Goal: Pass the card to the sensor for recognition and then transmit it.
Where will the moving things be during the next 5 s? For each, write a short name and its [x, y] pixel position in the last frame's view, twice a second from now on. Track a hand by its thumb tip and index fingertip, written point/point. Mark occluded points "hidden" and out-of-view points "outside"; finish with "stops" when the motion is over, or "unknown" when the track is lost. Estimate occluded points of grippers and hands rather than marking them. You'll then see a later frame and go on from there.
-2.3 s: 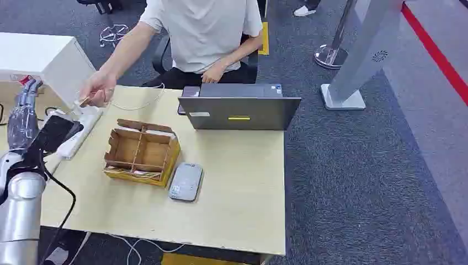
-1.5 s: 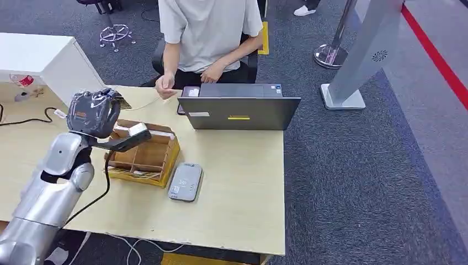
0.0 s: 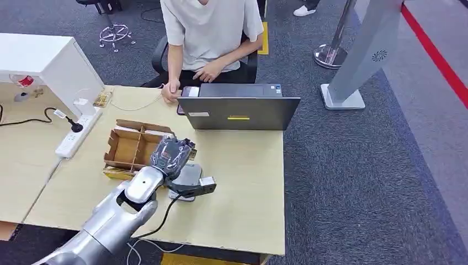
yellow printed card: [189, 153] [189, 153] [184, 141] [174, 130] [166, 124] [157, 117] stops
robot hand: [189, 155]/[192, 143] [189, 156]/[192, 144] [183, 147]/[188, 137] [181, 154]/[187, 137] [182, 168]/[188, 142] [183, 182]/[189, 147] [169, 190]/[174, 151] [151, 195]/[155, 155] [138, 199]/[140, 158] [140, 193]/[140, 153] [142, 190]/[143, 154]

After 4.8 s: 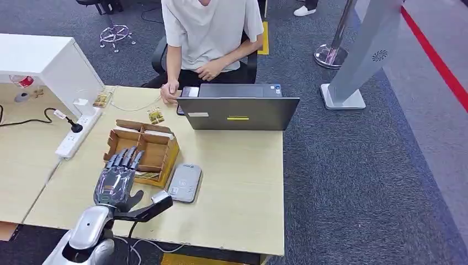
robot hand: [142, 192]/[143, 152] [141, 185]/[141, 160] [140, 180]/[140, 167] [136, 170]/[137, 160] [134, 153]/[135, 139] [137, 149]/[137, 126] [141, 174]/[140, 136] [140, 183]/[140, 142] [138, 183]/[138, 154] [137, 180]/[138, 164] [137, 178]/[139, 167]
human hand on the left: [173, 92]/[178, 96] [174, 92]/[178, 97] [175, 93]/[178, 98] [174, 93]/[178, 97] [161, 94]/[168, 100] [140, 102]/[150, 110] [126, 119]/[134, 128] [120, 122]/[129, 132] [125, 123]/[134, 134] [130, 124]/[138, 135] [130, 124]/[138, 135]

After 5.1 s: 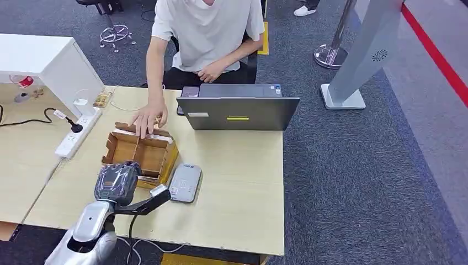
yellow cardboard box with dividers: [140, 156] [140, 156] [140, 156] [140, 156] [140, 156] [138, 155] [135, 156] [133, 158] [131, 159] [132, 164] [136, 164]
yellow printed card: [146, 175] [146, 173] [146, 172] [146, 172] [146, 170] [146, 168] [147, 164] [148, 159] [148, 155] [146, 142] [131, 98]
robot hand: [137, 178]/[140, 168] [142, 186]/[141, 155] [145, 184]/[143, 145] [147, 176]/[146, 138] [145, 170]/[146, 134] [144, 169]/[144, 144] [143, 167]/[143, 157] [143, 163]/[144, 153] [143, 160]/[145, 149] [142, 147]/[142, 136] [127, 103]/[126, 90]
human hand on the left: [130, 124]/[137, 135] [138, 129]/[148, 140] [142, 136]/[150, 151] [145, 141]/[149, 159] [150, 141]/[153, 154] [146, 136]/[150, 151] [142, 122]/[148, 132] [139, 123]/[145, 131] [137, 123]/[141, 130] [129, 124]/[134, 132] [118, 102]/[120, 111]

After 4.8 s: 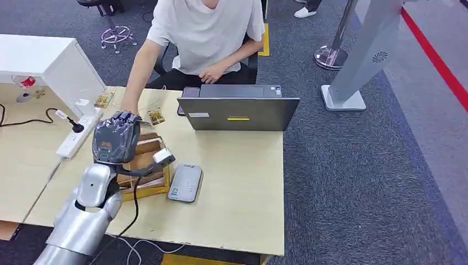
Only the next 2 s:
yellow cardboard box with dividers: [133, 168] [140, 160] stops
yellow printed card: [142, 124] [114, 60] [116, 102] [118, 143] [120, 176]
robot hand: [138, 129]/[139, 119] [109, 64]/[107, 48] outside outside outside
human hand on the left: [119, 123]/[127, 132] [116, 70]/[110, 79] [122, 110]/[113, 115] [129, 150]/[117, 152] [135, 182]/[120, 181]

